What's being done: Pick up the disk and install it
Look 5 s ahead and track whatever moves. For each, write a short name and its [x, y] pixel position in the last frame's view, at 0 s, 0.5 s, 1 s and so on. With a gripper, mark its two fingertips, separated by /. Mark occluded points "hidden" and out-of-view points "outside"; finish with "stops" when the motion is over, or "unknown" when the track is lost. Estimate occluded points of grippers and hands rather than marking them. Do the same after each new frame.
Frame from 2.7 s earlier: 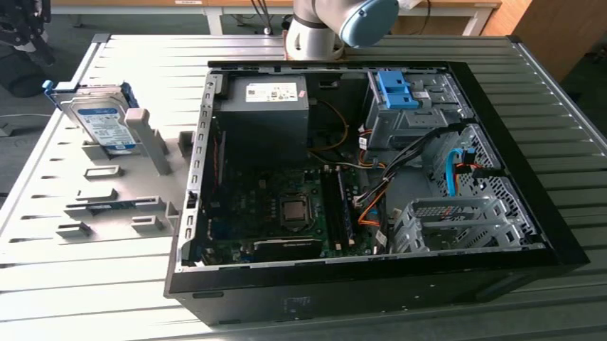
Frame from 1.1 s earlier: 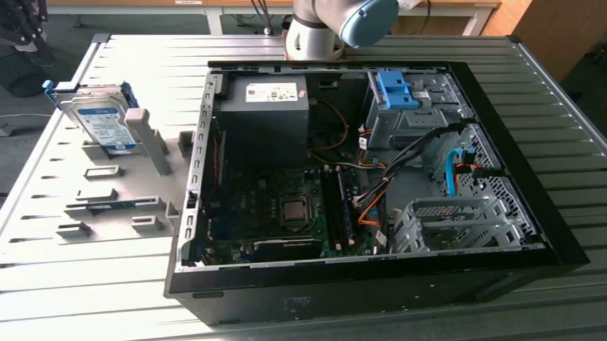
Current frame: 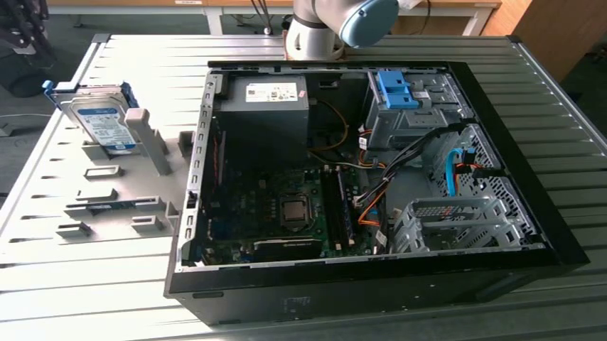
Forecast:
gripper: [53, 62]/[49, 67] [56, 56]/[45, 72] [58, 53]/[42, 75] [62, 58]/[46, 80] [65, 62]/[50, 84] [65, 63]/[51, 85] [66, 64]/[51, 86] [66, 64]/[52, 86] [67, 65]/[52, 87] [68, 67]/[54, 89] [70, 71]/[56, 93]

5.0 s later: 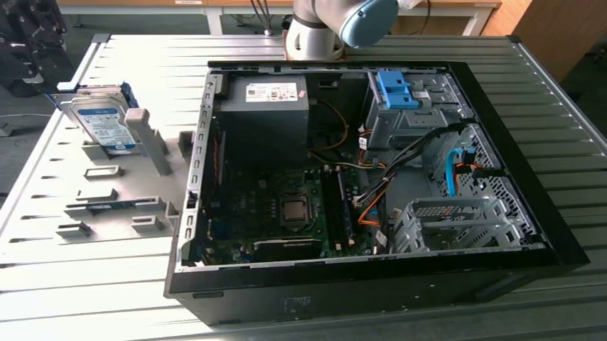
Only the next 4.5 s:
gripper: [70, 71]/[56, 93] [71, 74]/[58, 96] [72, 74]/[58, 96] [71, 74]/[58, 96] [71, 75]/[58, 97] [74, 78]/[60, 100] [75, 81]/[62, 103] stops

